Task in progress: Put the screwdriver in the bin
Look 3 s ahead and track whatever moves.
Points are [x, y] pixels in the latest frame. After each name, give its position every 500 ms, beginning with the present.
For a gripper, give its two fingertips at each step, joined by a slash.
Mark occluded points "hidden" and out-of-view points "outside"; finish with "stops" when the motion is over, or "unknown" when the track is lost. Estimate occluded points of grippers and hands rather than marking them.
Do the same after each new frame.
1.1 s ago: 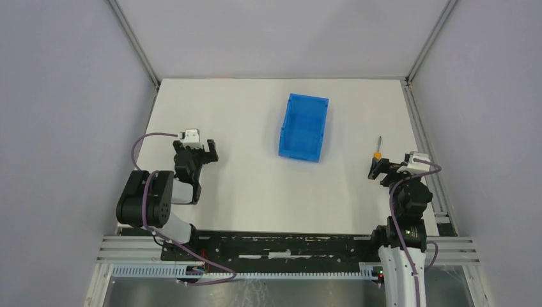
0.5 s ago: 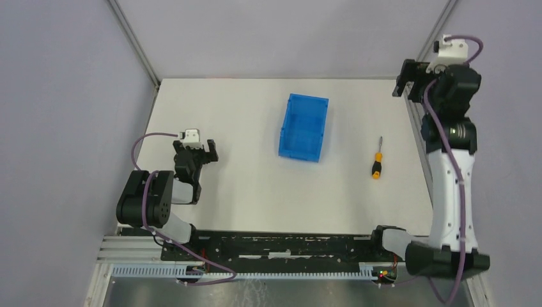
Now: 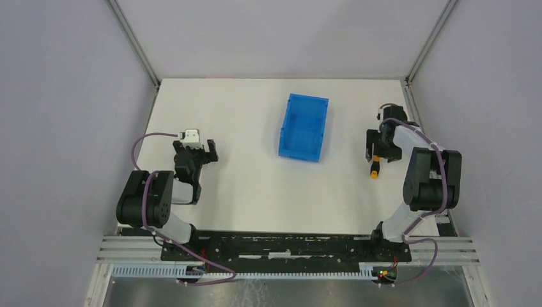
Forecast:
screwdriver with orange and black handle: [378, 158] [386, 127] [354, 105] [301, 110] [300, 134] stops
right gripper: [368, 159]/[390, 161] [381, 131]/[389, 131] [350, 110]/[358, 109] [299, 114]/[307, 113] [296, 133]/[309, 132] [306, 131]/[324, 132] [327, 135]/[341, 137]

